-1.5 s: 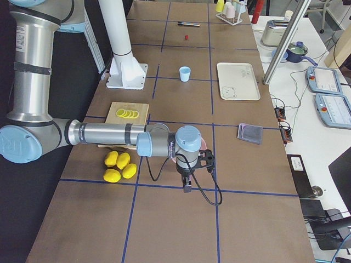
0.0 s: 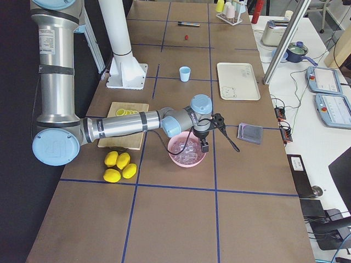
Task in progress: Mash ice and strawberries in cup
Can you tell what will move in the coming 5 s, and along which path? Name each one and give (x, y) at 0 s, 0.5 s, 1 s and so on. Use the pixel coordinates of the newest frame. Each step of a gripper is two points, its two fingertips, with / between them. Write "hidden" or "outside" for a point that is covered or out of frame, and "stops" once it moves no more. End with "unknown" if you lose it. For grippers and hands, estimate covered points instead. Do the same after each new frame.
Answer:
clear ice cube: (195, 152) (195, 152) (195, 152) (195, 152) (199, 144) (205, 132) (210, 121) (202, 98) (191, 74) (186, 65) (184, 65)
robot's right gripper: (198, 136)/(203, 151) (195, 135)/(200, 148) (191, 141)/(196, 153) (189, 142)/(193, 153) (189, 146)/(191, 151) (194, 143)/(195, 147) (209, 119)/(209, 123) (206, 92)/(206, 96) (192, 69)/(192, 72) (182, 64)/(181, 66) (183, 64)/(182, 67)

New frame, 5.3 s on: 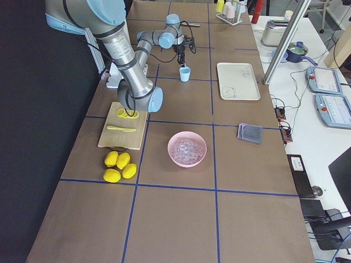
clear ice cube: (182, 150) (182, 150) (182, 150) (182, 150) (182, 150) (182, 150) (182, 150) (182, 150) (182, 150) (182, 149) (187, 137)
robot's right gripper: (184, 65)/(183, 67) (185, 61)/(183, 68) (193, 64)/(192, 73) (201, 84)/(203, 95) (194, 110)/(198, 122) (184, 130)/(187, 144) (184, 135)/(186, 147) (182, 138)/(183, 149) (180, 142)/(182, 151) (180, 143)/(181, 151) (180, 145)/(181, 149)

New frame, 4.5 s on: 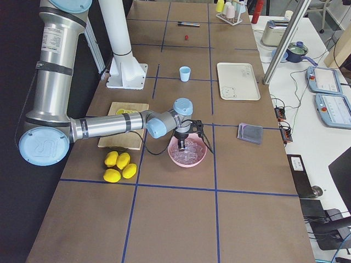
clear ice cube: (182, 150) (187, 138) (192, 125) (195, 112) (191, 94) (188, 77) (185, 62) hidden hidden hidden hidden
robot's right gripper: (180, 143)/(181, 151) (180, 145)/(181, 149) (183, 135)/(183, 139) (195, 104)/(196, 108) (192, 78)/(192, 81) (187, 62)/(186, 64) (183, 63)/(182, 65) (183, 65)/(182, 67) (186, 61)/(185, 69) (193, 76)/(194, 85) (191, 107)/(195, 119)

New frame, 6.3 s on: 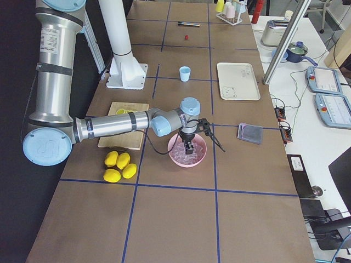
clear ice cube: (191, 152) (191, 152) (191, 152) (191, 152) (200, 132) (197, 109) (192, 84) (188, 67) hidden hidden hidden
robot's right gripper: (184, 142)/(188, 153) (186, 146)/(188, 155) (186, 147)/(188, 155) (187, 148)/(188, 152) (194, 133)/(196, 136) (203, 102)/(203, 105) (194, 77)/(194, 79) (187, 65)/(186, 68) (184, 67)/(183, 69) (184, 62)/(183, 70) (198, 62)/(196, 71)

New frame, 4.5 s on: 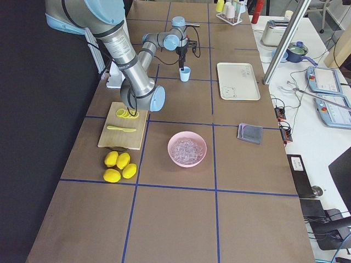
robot's left gripper: outside outside outside outside outside (200, 5)/(197, 10) (195, 20)/(193, 26) (191, 32)/(190, 37) (189, 34)/(188, 39) stops
robot's right gripper: (184, 62)/(183, 70) (196, 62)/(195, 71) (217, 83)/(219, 94) (215, 128)/(222, 142) (184, 168)/(188, 187) (178, 170)/(180, 190) stops

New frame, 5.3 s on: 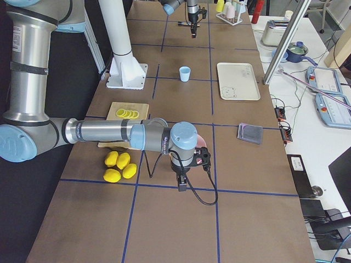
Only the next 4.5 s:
red strawberry: (193, 36) (191, 46) (189, 55) (188, 60) hidden hidden hidden hidden hidden hidden
robot's left gripper: (195, 36)/(195, 38) (195, 40)/(195, 42) (192, 55)/(192, 57) (188, 61)/(188, 64) (185, 59)/(185, 66) (196, 43)/(193, 50) (211, 13)/(206, 19) outside/(204, 1) outside/(197, 3) (195, 10)/(193, 15)

